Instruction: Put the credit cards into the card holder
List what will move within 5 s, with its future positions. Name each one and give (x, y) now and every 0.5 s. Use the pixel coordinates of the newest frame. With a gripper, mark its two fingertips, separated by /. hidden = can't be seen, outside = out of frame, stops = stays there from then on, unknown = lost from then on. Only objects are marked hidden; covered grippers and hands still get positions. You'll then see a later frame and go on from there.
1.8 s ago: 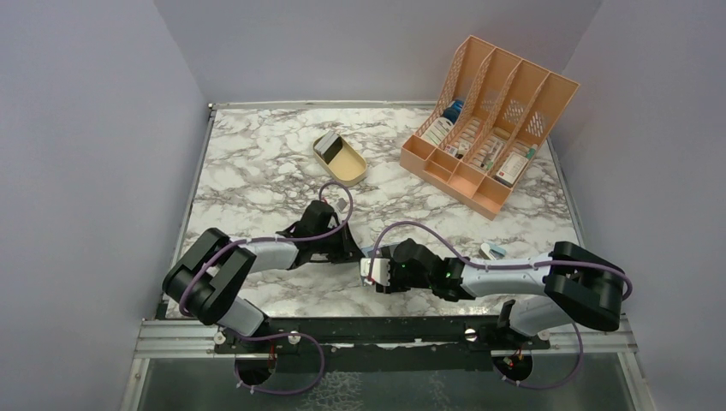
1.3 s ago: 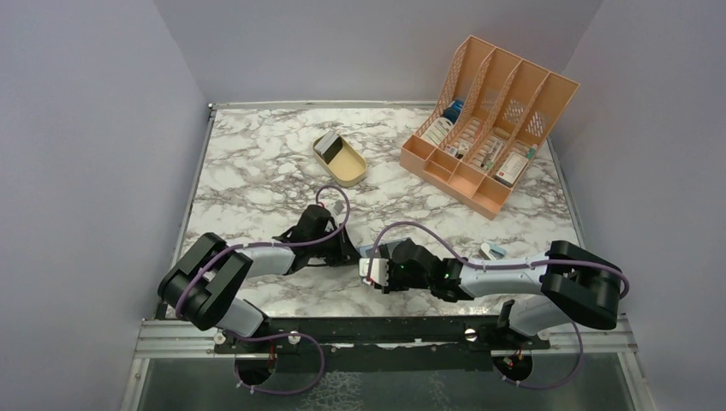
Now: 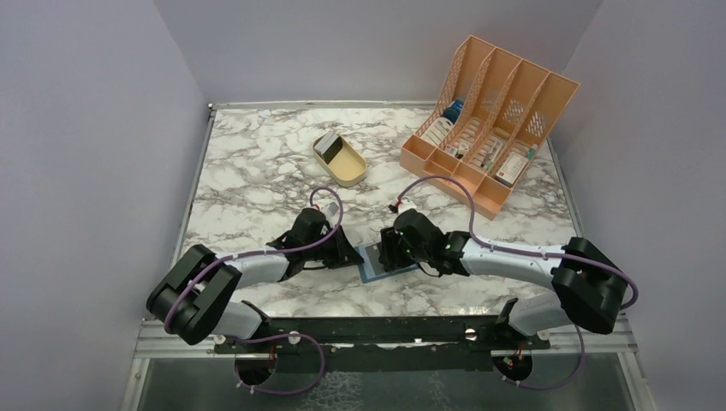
robot's right gripper: (380, 258)/(394, 254) (376, 261)/(391, 258) (372, 265)/(385, 262) (371, 263)/(386, 260) (369, 263)/(382, 259) (369, 256)/(384, 251) (366, 257)/(380, 252) (369, 256)/(381, 252) (388, 240)/(405, 234) (402, 242)/(414, 237) (406, 244)/(408, 243)

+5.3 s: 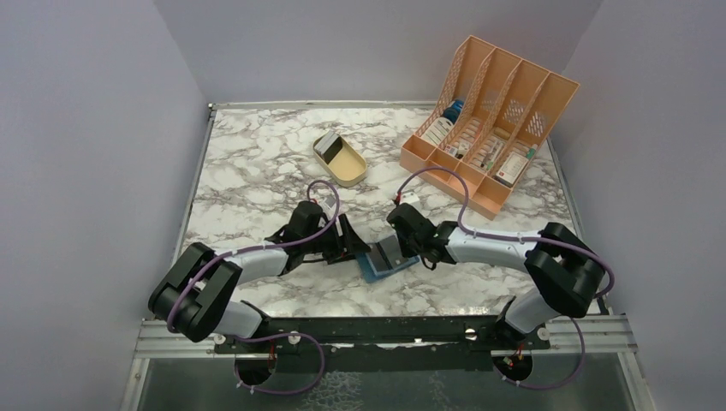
blue card holder: (387, 258) (378, 262) stops
robot's left gripper: (358, 255)/(370, 249) (366, 246)/(377, 240) (368, 248)/(374, 245) (370, 253)/(371, 253) stops
robot's right gripper: (403, 246)/(404, 245) (386, 255)/(388, 254) (384, 258)/(388, 257) (390, 256)/(392, 256) (382, 257)/(385, 256) (374, 259)/(382, 258) (387, 257)/(391, 256) (386, 257)/(390, 256) (381, 261)/(385, 260) stops

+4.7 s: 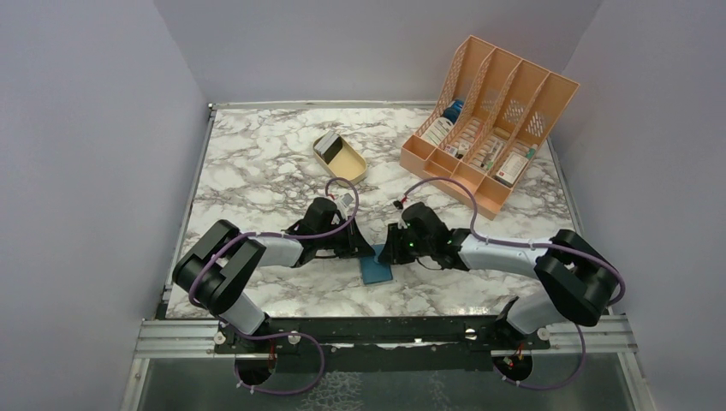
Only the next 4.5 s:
robot's left gripper: (373, 252)/(374, 251) (373, 252)/(374, 251) (374, 252)/(375, 252) (374, 252)/(375, 251) (374, 252)/(375, 251) (374, 252)/(375, 252) (374, 252)/(376, 251) (376, 252)/(377, 251) (372, 243)/(379, 242) (339, 195)/(366, 197)
robot's right gripper: (379, 259)/(383, 258) (380, 256)/(385, 256) (380, 260)/(384, 259) (379, 260)/(382, 259) (378, 259)/(380, 259) (378, 260)/(380, 259) (378, 260)/(380, 260) (378, 263)/(381, 262) (380, 264)/(388, 262) (389, 228)/(416, 223)

